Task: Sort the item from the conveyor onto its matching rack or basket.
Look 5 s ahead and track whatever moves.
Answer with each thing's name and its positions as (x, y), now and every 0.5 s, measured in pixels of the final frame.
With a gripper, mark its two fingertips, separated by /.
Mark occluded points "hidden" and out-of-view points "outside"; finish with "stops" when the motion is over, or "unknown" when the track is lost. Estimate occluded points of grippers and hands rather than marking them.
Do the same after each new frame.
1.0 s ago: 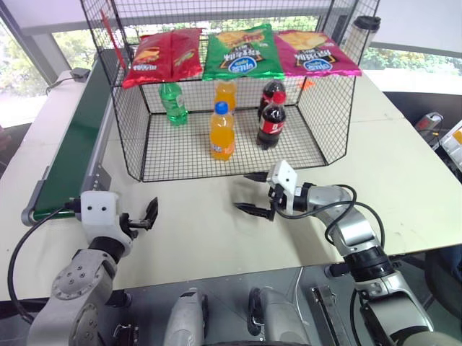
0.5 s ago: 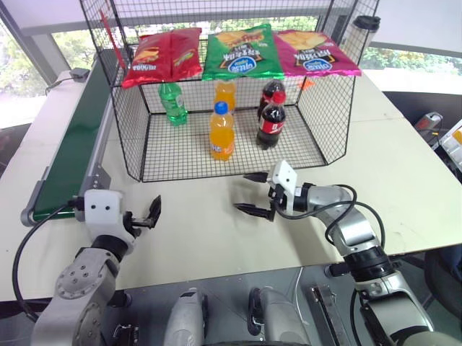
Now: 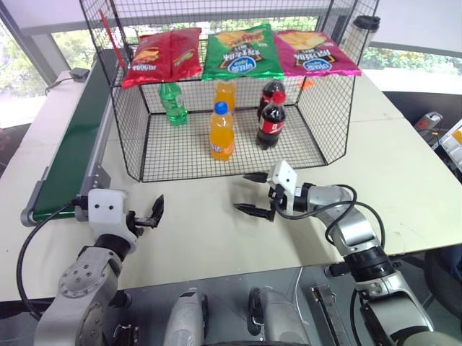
green soda bottle with yellow cap: hidden hidden (92, 58) (87, 70) (78, 88) (66, 115) (51, 147) (40, 171) (35, 186) (39, 165) (117, 157)
left gripper: (163, 194)/(110, 197) (165, 194)/(112, 197) (162, 195)/(108, 197) (157, 195)/(103, 197) (88, 166)/(32, 175) (75, 175)/(19, 185) (73, 179)/(19, 187) (70, 180)/(22, 188) (66, 181)/(26, 190) (70, 160)/(27, 168) (145, 161)/(106, 157)
right gripper: (243, 177)/(233, 205) (242, 177)/(233, 205) (242, 177)/(232, 205) (241, 177)/(232, 205) (240, 179)/(231, 208) (226, 177)/(221, 212) (225, 177)/(220, 213) (226, 177)/(221, 213) (227, 177)/(222, 213) (229, 177)/(223, 213) (233, 172)/(226, 205)

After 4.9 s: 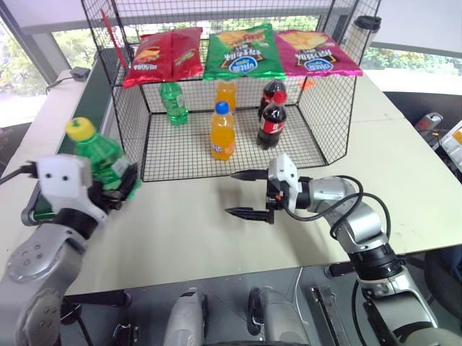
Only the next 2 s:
green soda bottle with yellow cap: (105, 160) (164, 143) (168, 141) (171, 139) (171, 139)
left gripper: (136, 164)/(95, 160) (183, 149)/(152, 147) (186, 144)/(156, 143) (187, 135)/(153, 136) (177, 150)/(136, 151)
right gripper: (230, 175)/(224, 210) (242, 158)/(230, 187) (241, 157)/(229, 186) stops

